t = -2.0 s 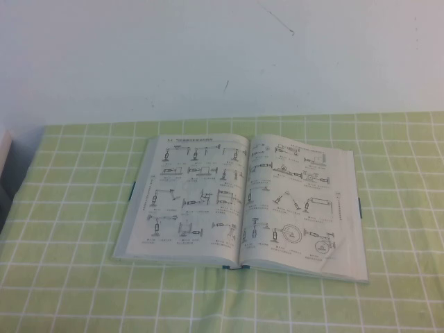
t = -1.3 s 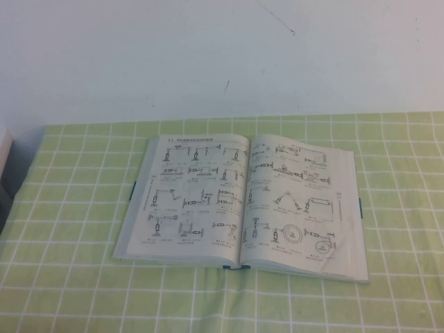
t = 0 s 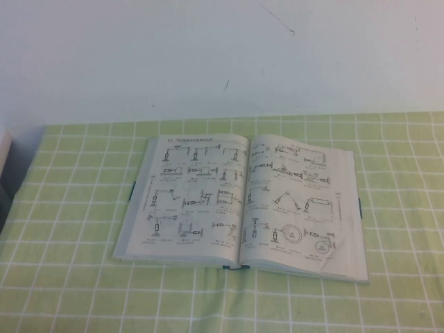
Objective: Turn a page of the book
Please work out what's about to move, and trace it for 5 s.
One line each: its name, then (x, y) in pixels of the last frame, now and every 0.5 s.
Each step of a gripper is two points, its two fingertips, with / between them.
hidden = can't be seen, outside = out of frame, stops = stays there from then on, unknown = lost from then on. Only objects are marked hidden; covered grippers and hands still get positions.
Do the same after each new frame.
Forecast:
robot's left gripper: outside outside outside outside outside outside outside outside (115, 166)/(115, 166) (158, 194)/(158, 194) (155, 198)/(155, 198)
robot's right gripper: outside outside outside outside outside outside outside outside (415, 202)/(415, 202) (343, 215)/(356, 210) (331, 239)/(350, 239)

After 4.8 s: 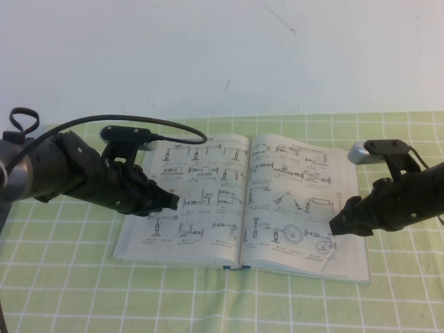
book page with diagrams: (300, 205) (300, 205) (300, 205) (300, 205) (286, 191) (269, 189) (296, 203) (296, 203) (291, 199) (280, 187) (279, 176)
robot's left gripper: (156, 199)/(156, 199) (155, 202)/(155, 202) (156, 201)/(156, 201) (156, 201)/(156, 201) (156, 200)/(156, 200) (156, 200)/(156, 200) (161, 201)/(161, 201) (161, 200)/(161, 200) (160, 200)/(160, 200) (160, 199)/(160, 199) (178, 209)/(178, 209)
robot's right gripper: (333, 238)/(352, 236) (326, 234)/(344, 236) (316, 215)/(333, 218) (333, 256)/(352, 257) (306, 238)/(323, 243) (291, 211)/(305, 218) (283, 188)/(294, 194) (336, 247)/(352, 245) (327, 249)/(344, 251) (297, 214)/(312, 220) (283, 194)/(295, 202)

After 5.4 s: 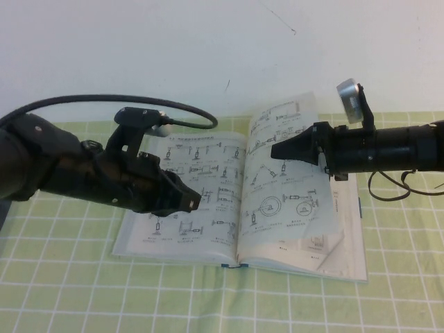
book page with diagrams: (287, 173) (282, 172) (273, 169) (264, 176) (216, 171) (190, 193) (189, 196) stops
robot's left gripper: (195, 199)/(195, 199) (283, 249)/(283, 249) (284, 242)/(284, 242) (276, 221)/(276, 221) (267, 199)/(267, 199) (199, 200)/(199, 200) (196, 217)/(196, 217) (201, 144)/(201, 144) (127, 119)/(128, 119) (49, 175)/(49, 175) (48, 202)/(48, 202)
robot's right gripper: (274, 164)/(282, 176) (271, 155)/(277, 168) (269, 153)/(274, 167) (273, 159)/(278, 171) (302, 184)/(308, 192) (295, 248)/(296, 248) (303, 246)/(303, 246) (363, 167)/(363, 167) outside outside outside

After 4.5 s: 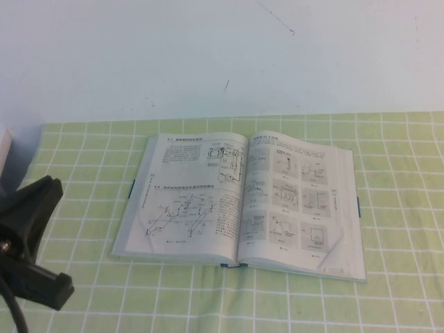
robot's left gripper: (49, 175)/(49, 175) (48, 202)/(48, 202) (53, 206)/(53, 206) (53, 206)/(53, 206) (39, 208)/(39, 208) (6, 213)/(6, 213) outside outside outside outside outside

